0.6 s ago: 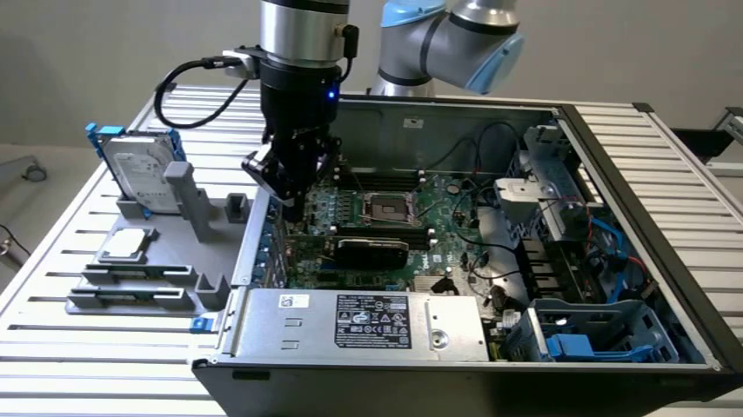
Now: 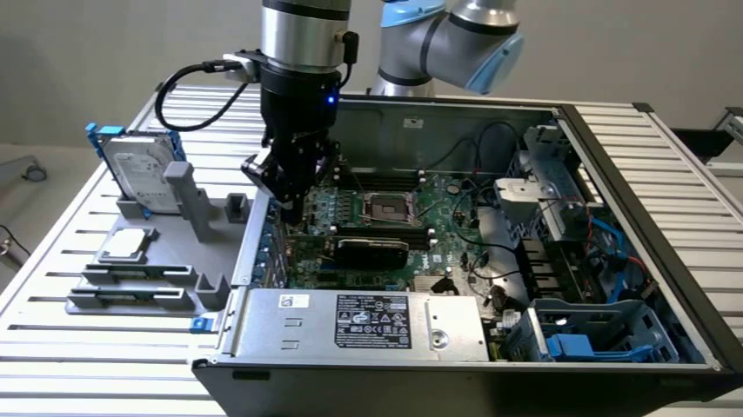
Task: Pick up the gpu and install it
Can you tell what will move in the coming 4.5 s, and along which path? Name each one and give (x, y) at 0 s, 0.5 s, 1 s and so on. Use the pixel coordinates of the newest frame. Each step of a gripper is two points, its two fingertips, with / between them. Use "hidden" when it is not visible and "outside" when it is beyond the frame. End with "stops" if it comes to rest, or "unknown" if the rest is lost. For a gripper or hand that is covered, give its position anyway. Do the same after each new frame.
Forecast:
gripper: (291, 221)/(291, 221) (289, 221)/(289, 221) (289, 222)/(289, 222) (289, 225)/(289, 225) (290, 225)/(289, 225) (294, 224)/(294, 224) (304, 222)/(303, 222) (312, 218)/(312, 218) (320, 216)/(319, 216) (331, 215)/(331, 215)

